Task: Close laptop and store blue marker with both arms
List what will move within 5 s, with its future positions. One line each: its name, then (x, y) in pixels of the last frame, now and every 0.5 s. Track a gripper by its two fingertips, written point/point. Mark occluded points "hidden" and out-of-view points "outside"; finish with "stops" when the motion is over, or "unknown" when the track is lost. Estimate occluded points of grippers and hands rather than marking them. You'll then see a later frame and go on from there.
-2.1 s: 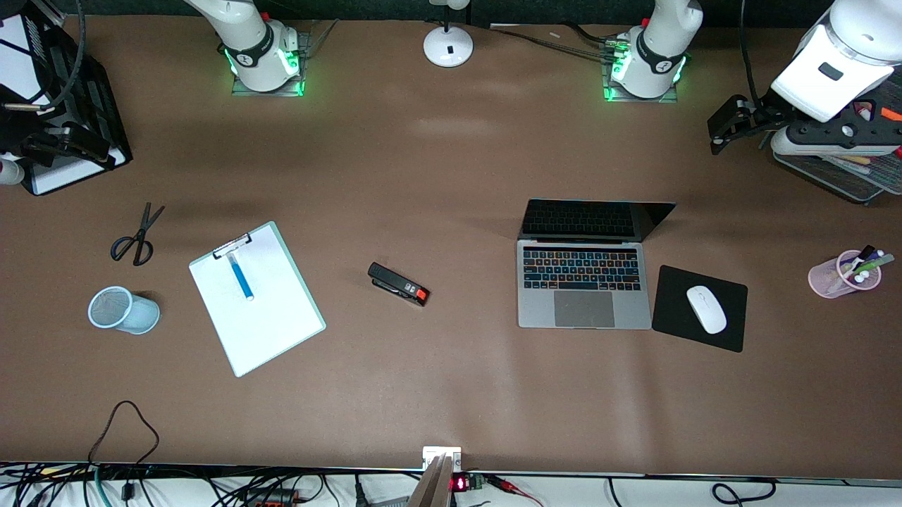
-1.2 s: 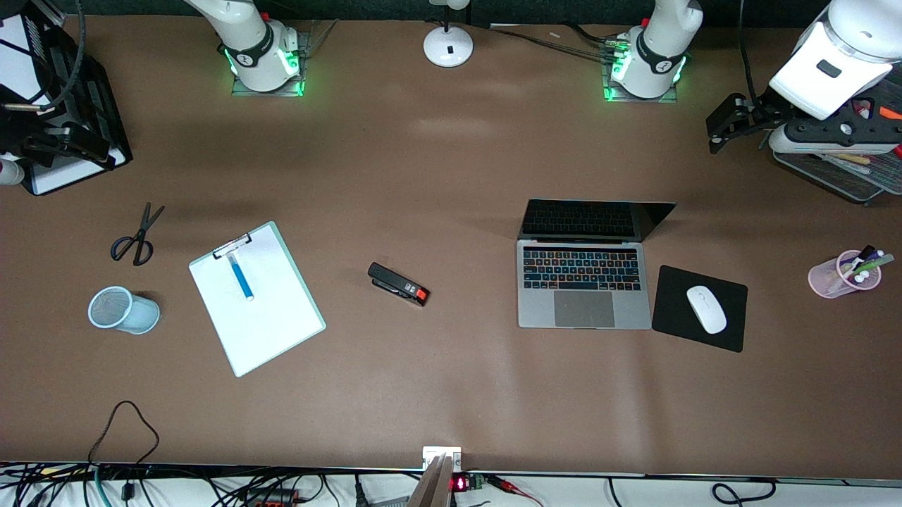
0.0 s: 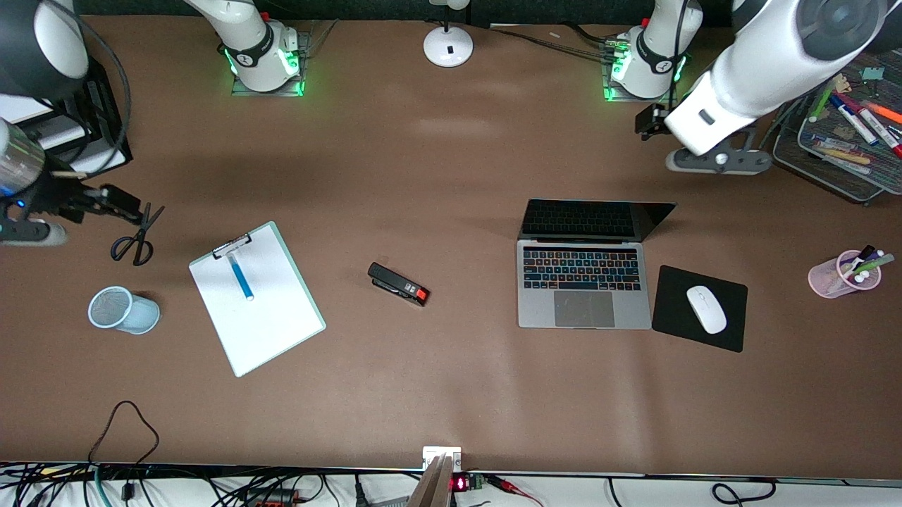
silver laptop: (586, 263) (586, 263) (586, 263) (586, 265) (586, 273) (586, 281) stops
robot's left gripper: (644, 135)/(697, 137) (612, 153)/(658, 154) (587, 176)/(630, 171) (579, 199)/(620, 194) (570, 227)/(611, 222) (566, 270)/(606, 266) (558, 297)/(595, 293) (555, 300)/(591, 296) (573, 324)/(611, 318) (616, 325)/(658, 317) (651, 306)/(699, 299)
robot's right gripper: (82, 218)/(136, 220) (117, 252)/(167, 253) (156, 283)/(201, 280) (194, 290)/(233, 281) (210, 300)/(246, 288) (218, 302)/(251, 290) (221, 302)/(248, 292) (229, 300)/(252, 291) stops

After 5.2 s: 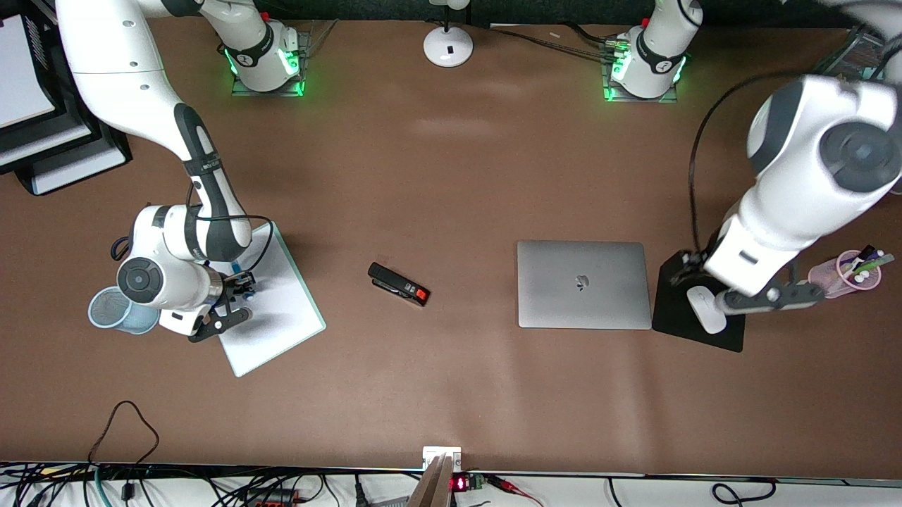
blue marker: (241, 276) (241, 276) (241, 276) (241, 276) (239, 279) (227, 293) (181, 302) (139, 303) (128, 284) (121, 261) (115, 246)
robot's left gripper: (673, 280)/(726, 274) (697, 230)/(755, 223) (703, 201)/(762, 193) (706, 181)/(765, 173) (739, 178)/(797, 171) (751, 172)/(811, 168) (751, 170)/(812, 167) (751, 166)/(812, 162) (754, 151)/(817, 148) stops
robot's right gripper: (232, 298)/(250, 290) (234, 297)/(249, 291) (235, 297)/(249, 291) (237, 296)/(248, 291) (239, 296)/(246, 293) (226, 316)/(234, 312) (186, 317)/(193, 313) (138, 308)/(146, 301) (114, 302)/(120, 294) (114, 270)/(118, 261) (123, 243)/(123, 234)

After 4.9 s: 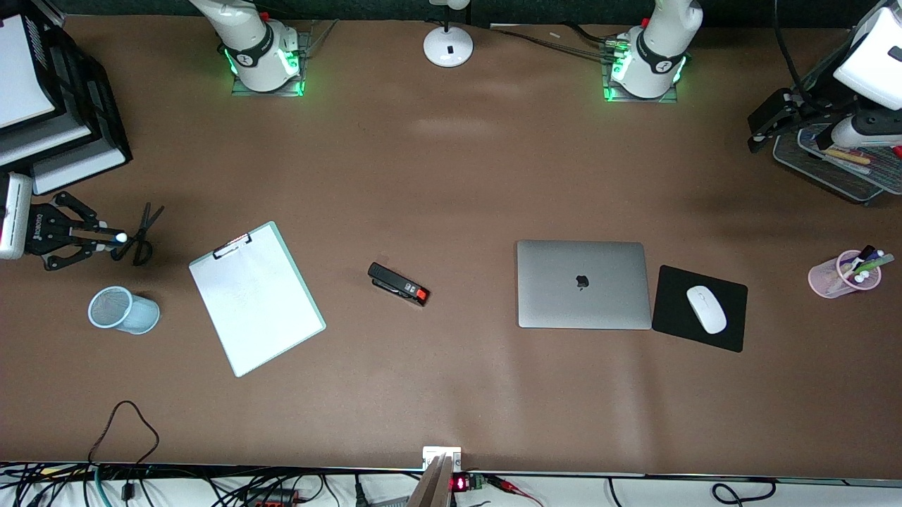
blue marker: (117, 244) (109, 253) (100, 267) (96, 276) (101, 291) (113, 299) (118, 303) (117, 306) (123, 307) (130, 311) (130, 311)
robot's right gripper: (122, 244)/(123, 235) (117, 252)/(118, 243) (108, 268)/(109, 260) (101, 277)/(103, 268) (104, 292)/(106, 284) (115, 296)/(117, 288) (119, 302)/(121, 294) (113, 305)/(115, 297) (120, 304)/(123, 296) (92, 318)/(107, 282) (42, 298)/(62, 252)

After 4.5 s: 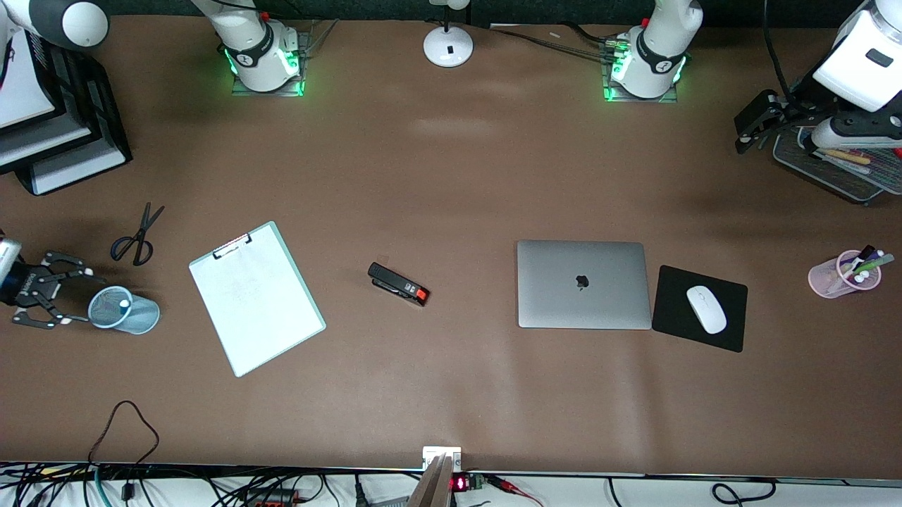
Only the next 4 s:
robot's right gripper: (92, 318)/(107, 282) (42, 298)/(62, 253) (51, 292)/(74, 243) (102, 295)/(134, 251) (92, 260)/(139, 238) (75, 212)/(130, 208) (33, 174)/(89, 175) (25, 155)/(82, 157) (20, 151)/(78, 153)

